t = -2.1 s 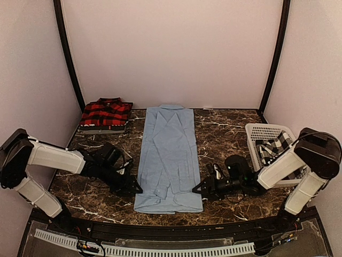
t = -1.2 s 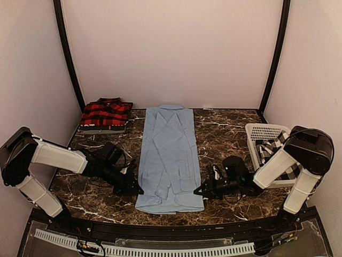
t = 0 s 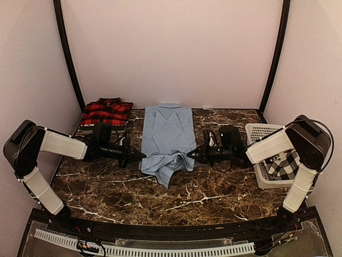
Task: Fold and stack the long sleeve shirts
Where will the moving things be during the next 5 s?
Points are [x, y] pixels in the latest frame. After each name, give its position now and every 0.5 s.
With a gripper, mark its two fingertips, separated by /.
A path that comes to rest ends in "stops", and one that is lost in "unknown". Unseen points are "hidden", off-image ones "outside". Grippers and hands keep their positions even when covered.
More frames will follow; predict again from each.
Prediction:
robot's left gripper: [145, 157]/[145, 157] [147, 149]/[147, 149] [146, 145]/[147, 143] [140, 142]/[145, 129] [136, 137]/[140, 130] [152, 141]/[156, 138] [151, 141]/[153, 139] [149, 138]/[152, 135] [147, 136]/[150, 133] [145, 160]/[148, 157] [143, 165]/[146, 162]
robot's right gripper: [188, 155]/[188, 155] [190, 150]/[190, 150] [189, 142]/[190, 143] [195, 131]/[202, 138] [190, 133]/[196, 136] [181, 130]/[186, 132] [181, 134]/[184, 136] [185, 133]/[189, 135] [180, 127]/[185, 129] [182, 147]/[187, 149] [187, 161]/[192, 162]

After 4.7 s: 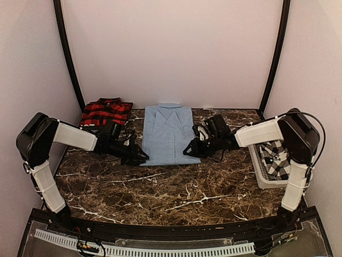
light blue shirt: [170, 136] [170, 136] [170, 136] [170, 136] [170, 136] [170, 136] [172, 140] [168, 152] [166, 156] [164, 158] [165, 160]
robot's left gripper: [145, 161]/[148, 158] [142, 167]/[145, 165] [135, 167]/[139, 164] [135, 168]/[139, 166] [139, 168]/[143, 166] [142, 167]/[143, 166] [144, 170]/[144, 170] [138, 186]/[138, 186] [133, 194]/[133, 194] stops
robot's right gripper: [184, 153]/[189, 154] [190, 163]/[195, 164] [199, 165]/[204, 166] [197, 163]/[202, 164] [197, 163]/[201, 164] [199, 164]/[200, 164] [202, 170]/[202, 170] [205, 185]/[205, 185] [203, 195]/[208, 195] [195, 193]/[200, 193] [196, 194]/[196, 194]

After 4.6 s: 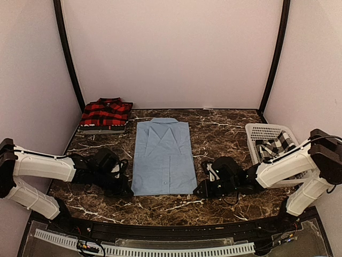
light blue shirt: [164, 158] [165, 161] [167, 165] [168, 157] [169, 149] [170, 141] [169, 145] [167, 157] [167, 154] [168, 147] [171, 144]
robot's left gripper: [133, 195]/[133, 195] [133, 196]/[133, 196] [131, 197]/[131, 197] [137, 171]/[137, 171] [141, 136]/[142, 136] [151, 134]/[151, 134] [148, 150]/[148, 150] [139, 149]/[139, 149] [136, 143]/[136, 143] [139, 131]/[139, 131] [145, 125]/[145, 125]
robot's right gripper: [194, 193]/[198, 193] [197, 195]/[197, 195] [199, 197]/[200, 197] [197, 165]/[197, 165] [198, 133]/[198, 133] [191, 131]/[191, 132] [190, 148]/[190, 148] [191, 148]/[191, 148] [193, 142]/[193, 142] [195, 134]/[195, 134] [202, 130]/[202, 130]

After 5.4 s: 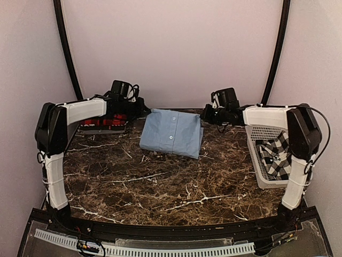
light blue shirt: [172, 133] [175, 132] [176, 136] [168, 163] [167, 152] [162, 148] [160, 146] [159, 147] [158, 148] [158, 150] [155, 153]
robot's left gripper: [150, 112]/[151, 112] [160, 120]/[160, 120] [158, 130]/[158, 130] [144, 149]/[144, 149] [142, 134]/[142, 134] [138, 132]/[138, 132] [136, 125]/[136, 125] [136, 127]/[136, 127] [136, 127]/[136, 127] [135, 130]/[135, 130] [125, 141]/[125, 141]
robot's right gripper: [201, 116]/[201, 116] [202, 122]/[202, 122] [199, 131]/[199, 131] [196, 150]/[196, 150] [195, 131]/[195, 131] [191, 120]/[194, 121] [189, 135]/[196, 137] [184, 144]/[192, 149] [178, 141]/[185, 147] [176, 145]/[182, 151] [174, 149]/[182, 155]

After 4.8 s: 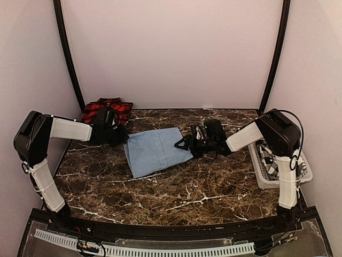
light blue shirt: [157, 152] [158, 160] [163, 166] [165, 167] [164, 166] [161, 162] [155, 158] [154, 157] [154, 156] [153, 154] [153, 153]
robot's left gripper: [127, 137]/[128, 137] [130, 148]/[130, 147] [148, 147]/[148, 147] [149, 145]/[149, 145] [149, 143]/[149, 143] [144, 137]/[144, 137] [135, 142]/[136, 142] [136, 141]/[136, 141] [137, 140]/[137, 140] [130, 136]/[141, 133] [150, 143]/[157, 141]
robot's right gripper: [175, 146]/[182, 152] [175, 162]/[185, 168] [191, 157]/[203, 162] [193, 154]/[202, 157] [197, 153]/[197, 153] [194, 148]/[194, 148] [187, 144]/[195, 146] [171, 156]/[177, 156] [170, 172]/[175, 172] [169, 167]/[176, 168] [167, 163]/[176, 164]

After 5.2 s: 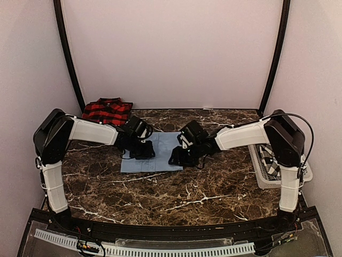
light blue shirt: [153, 152] [151, 151] [153, 160] [156, 169] [157, 175] [153, 170] [153, 170] [153, 170] [154, 170] [155, 169] [152, 162]
robot's left gripper: [148, 156]/[154, 155] [147, 155]/[152, 154] [157, 171]/[162, 171] [156, 160]/[163, 159] [141, 158]/[147, 156] [133, 154]/[141, 151] [117, 162]/[128, 158] [116, 171]/[127, 168] [123, 173]/[128, 171] [128, 169]/[128, 169] [128, 148]/[129, 148]
robot's right gripper: [170, 162]/[180, 164] [162, 142]/[170, 145] [173, 154]/[181, 157] [171, 151]/[177, 154] [166, 157]/[172, 159] [171, 152]/[177, 155] [167, 150]/[173, 151] [170, 163]/[177, 163] [173, 162]/[180, 162] [178, 164]/[186, 164] [178, 163]/[183, 163]

